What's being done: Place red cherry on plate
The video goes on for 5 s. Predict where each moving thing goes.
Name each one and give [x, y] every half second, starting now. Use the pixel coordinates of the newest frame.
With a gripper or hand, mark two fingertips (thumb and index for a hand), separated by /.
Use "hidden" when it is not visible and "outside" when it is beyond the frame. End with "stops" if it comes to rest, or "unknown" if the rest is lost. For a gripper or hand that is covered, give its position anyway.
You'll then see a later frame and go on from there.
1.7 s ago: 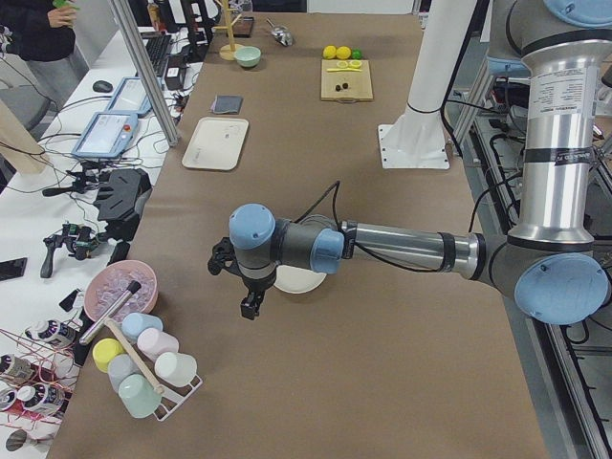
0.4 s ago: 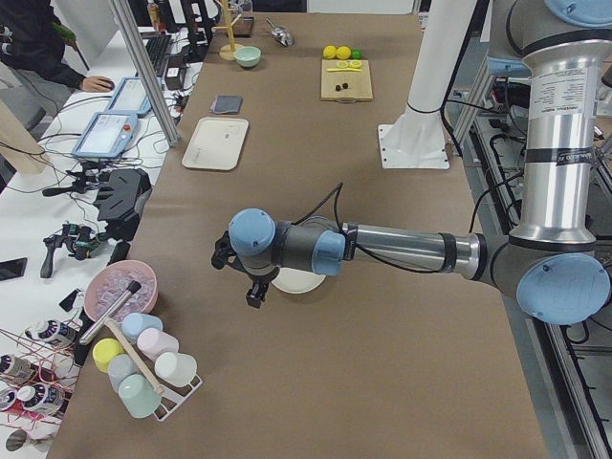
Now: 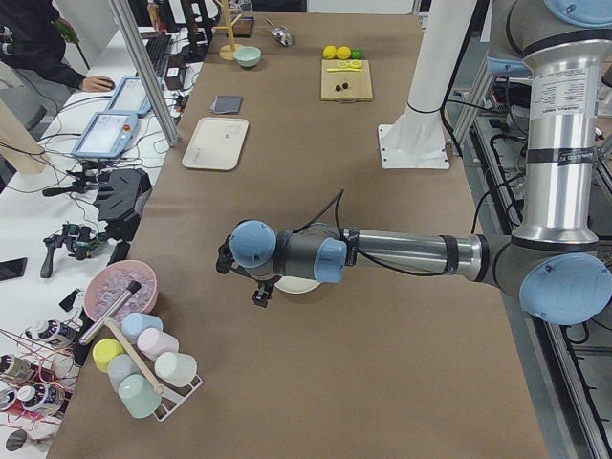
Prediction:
round cream plate: [296, 271] [297, 267] [297, 263] [298, 261] [299, 261] [302, 262] [305, 261] [300, 236] [282, 183] [269, 142] [278, 135]
robot's left gripper: [268, 297]/[280, 265] [267, 307]/[277, 276] [269, 300]/[277, 273] [274, 299]/[281, 273] [279, 302]/[287, 279] [288, 297]/[291, 288] [294, 295]/[294, 294] [293, 273]/[294, 272] [270, 216]/[271, 216] [267, 161]/[267, 160] [284, 146]/[285, 146]

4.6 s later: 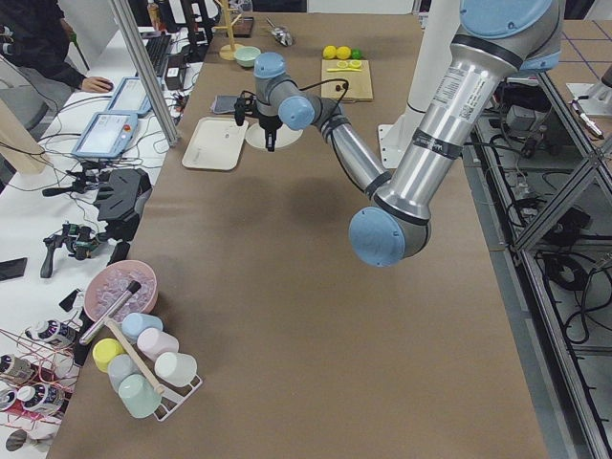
round cream plate: [274, 133] [280, 135] [287, 138] [293, 140] [295, 143] hidden hidden hidden hidden [295, 143] [295, 143]
hand on the left: [107, 81]/[113, 87] outside outside outside outside outside outside outside outside [156, 7]/[161, 11] [59, 57]/[66, 68]
hand on the right: [70, 28]/[73, 34] outside outside outside outside outside outside outside outside outside [92, 16]/[95, 23]
robot's left gripper: [271, 153]/[271, 152] [289, 147]/[289, 146] [296, 151]/[296, 150] [294, 157]/[294, 156] [295, 158]/[295, 153] [292, 163]/[292, 144] [279, 184]/[282, 160] [277, 238]/[285, 210] [274, 295]/[283, 263] [272, 321]/[280, 287] [273, 326]/[278, 291]

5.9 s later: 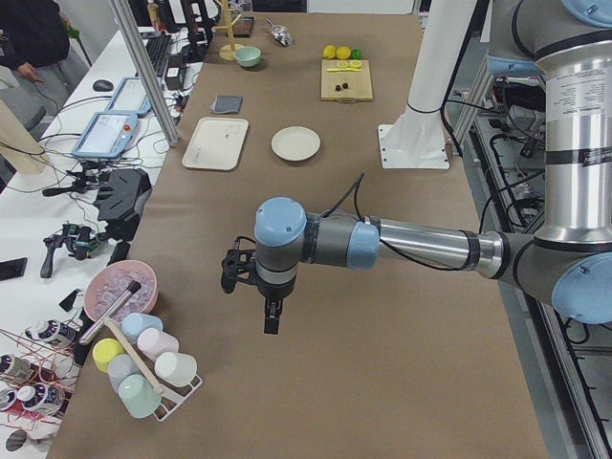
pair of dark red cherries: [341, 87] [341, 87] [341, 87] [341, 87] [341, 87] [341, 87] [341, 85] [341, 82] [326, 62] [311, 43] [306, 61]
hand on the left: [35, 71]/[42, 81] [77, 77]/[83, 85] [107, 81]/[114, 87] [107, 81]/[114, 86] [107, 80]/[114, 86] [66, 53]/[70, 61] [36, 41]/[37, 48] [11, 33]/[10, 40] outside outside outside
hand on the right: [68, 23]/[71, 30] [63, 29]/[66, 36] [60, 33]/[62, 40] [59, 33]/[62, 41] [58, 33]/[61, 41] [64, 33]/[71, 42] [65, 32]/[71, 41] [66, 31]/[70, 40] outside outside outside
robot's right gripper: outside [311, 20]/[309, 13] [327, 54]/[323, 43] [339, 72]/[334, 59] [340, 84]/[334, 73] [343, 89]/[339, 80] [343, 87]/[342, 86] [341, 82]/[341, 81] [336, 46]/[336, 46] [311, 33]/[311, 32] [305, 56]/[304, 56]

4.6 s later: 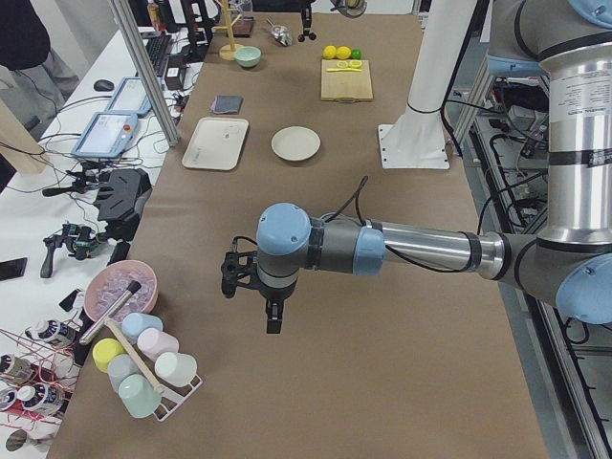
pair of dark red cherries: [307, 37] [305, 70] [303, 103] [300, 133] [293, 143] stops
hand on the left: outside outside outside outside [44, 56]/[40, 64] [33, 56]/[29, 65] [32, 53]/[29, 62] [35, 49]/[32, 59] [37, 45]/[34, 55] stops
hand on the right: outside outside outside [65, 50]/[71, 58] [105, 16]/[110, 24] [109, 15]/[114, 21] [111, 18]/[117, 24] [114, 22]/[119, 29] stops
robot's left gripper: [272, 327]/[274, 290] [267, 325]/[270, 289] [266, 325]/[269, 288] [267, 324]/[270, 288] [267, 326]/[270, 289] [267, 325]/[269, 288] [267, 324]/[269, 287] [266, 324]/[269, 287] [267, 327]/[269, 290] [270, 330]/[272, 293] [276, 347]/[282, 310]
robot's right gripper: [307, 36]/[307, 35] [306, 70]/[306, 69] [311, 111]/[311, 110] [300, 131]/[300, 131] [293, 141]/[293, 141] [292, 142]/[292, 141] [290, 141]/[289, 133] [292, 104]/[291, 89] [279, 51]/[276, 39] [277, 18]/[272, 8] [282, 4]/outside

